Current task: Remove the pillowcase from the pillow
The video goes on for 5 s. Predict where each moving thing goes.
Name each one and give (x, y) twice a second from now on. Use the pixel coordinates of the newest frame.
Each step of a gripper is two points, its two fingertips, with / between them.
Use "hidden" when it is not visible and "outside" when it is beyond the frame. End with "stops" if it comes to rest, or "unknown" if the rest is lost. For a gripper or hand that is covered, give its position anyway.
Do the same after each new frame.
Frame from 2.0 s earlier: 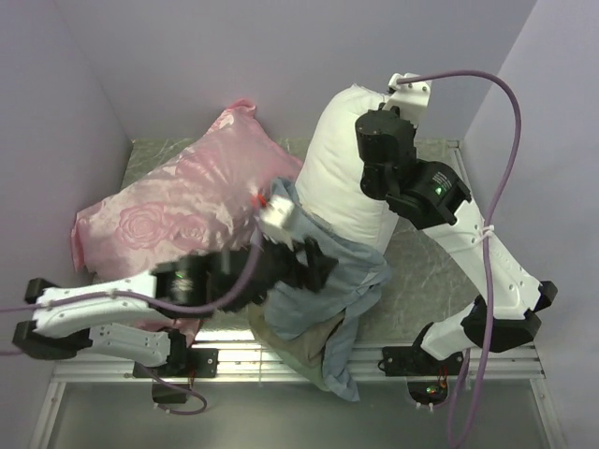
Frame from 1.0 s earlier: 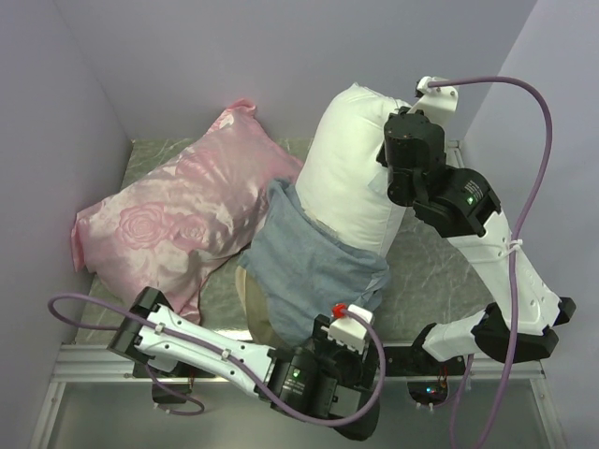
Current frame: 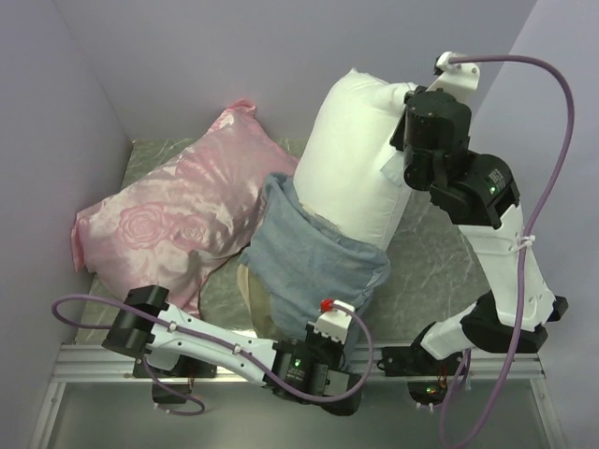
white pillow: (350, 175) (387, 194) (401, 203) (344, 231) (321, 230) (316, 218) (310, 208) (309, 207) (311, 206) (312, 206) (319, 207)
blue-grey pillowcase: (308, 272) (335, 302) (338, 300) (262, 290) (238, 274) (232, 256) (238, 254) (231, 245) (228, 243) (228, 244) (240, 254)
robot's left gripper: (334, 337)/(334, 337) (299, 365)/(299, 365) (295, 338)/(295, 338) (248, 248)/(248, 248) (241, 210)/(241, 210) (236, 181)/(242, 179) (230, 158)/(258, 152) (277, 230)/(310, 233) (276, 261)/(276, 261) (268, 281)/(268, 281) (267, 281)/(267, 281)
robot's right gripper: (411, 116)/(413, 116) (466, 95)/(468, 95) (486, 105)/(488, 105) (415, 176)/(416, 176) (401, 177)/(403, 177) (377, 151)/(402, 161) (347, 198)/(373, 204) (341, 233)/(363, 241) (333, 241)/(351, 251) (318, 245)/(334, 254) (340, 224)/(340, 224)

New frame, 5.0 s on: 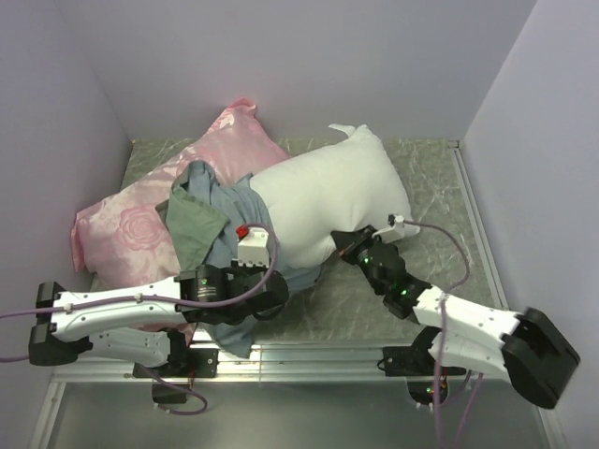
white pillow: (313, 208) (399, 192) (394, 187) (393, 186) (403, 178) (427, 147) (431, 155) (414, 157) (419, 152) (419, 152) (415, 156)
blue-grey pillowcase: (233, 251) (334, 293) (325, 285) (314, 282) (318, 268) (324, 247) (312, 254) (293, 250) (294, 242) (294, 246) (289, 257)
robot's left gripper: (267, 282)/(267, 282) (280, 284)/(280, 284) (275, 291)/(300, 297) (323, 311)/(349, 319) (303, 307)/(303, 307) (270, 328)/(270, 328) (275, 310)/(299, 312) (298, 278)/(303, 278) (269, 287)/(278, 287) (280, 277)/(309, 283) (295, 266)/(304, 270)
robot's right gripper: (334, 232)/(334, 232) (382, 182)/(382, 182) (388, 177)/(388, 177) (389, 178)/(389, 178) (392, 166)/(392, 166) (440, 105)/(440, 105) (429, 112)/(429, 112) (406, 118)/(406, 118) (421, 104)/(421, 104) stops

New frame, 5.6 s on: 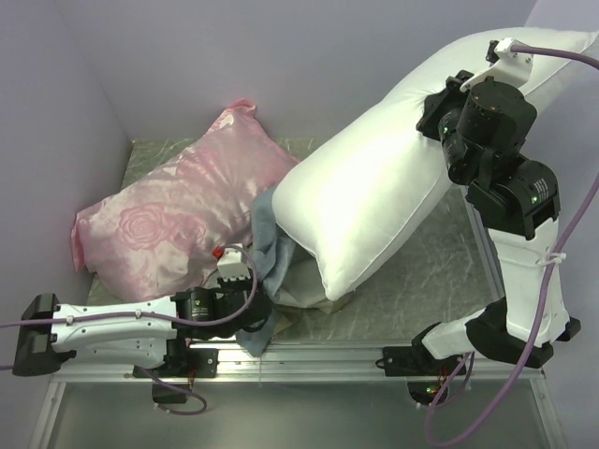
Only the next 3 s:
white pillow: (410, 161) (389, 183) (368, 208) (350, 240) (350, 245) (351, 251) (351, 254)
blue-grey pillowcase: (284, 271) (275, 273) (268, 276) (261, 278) (259, 277) stops
robot's left gripper: (259, 285)/(259, 285) (254, 291)/(254, 291) (252, 287)/(273, 282) (242, 268)/(262, 263) (240, 263)/(267, 261) (240, 252)/(269, 251) (234, 250)/(263, 249)
robot's right gripper: (432, 97)/(432, 97) (421, 100)/(421, 100) (400, 112)/(400, 112) (382, 215)/(383, 215) (381, 247)/(404, 260) (392, 235)/(417, 245) (394, 237)/(419, 245)

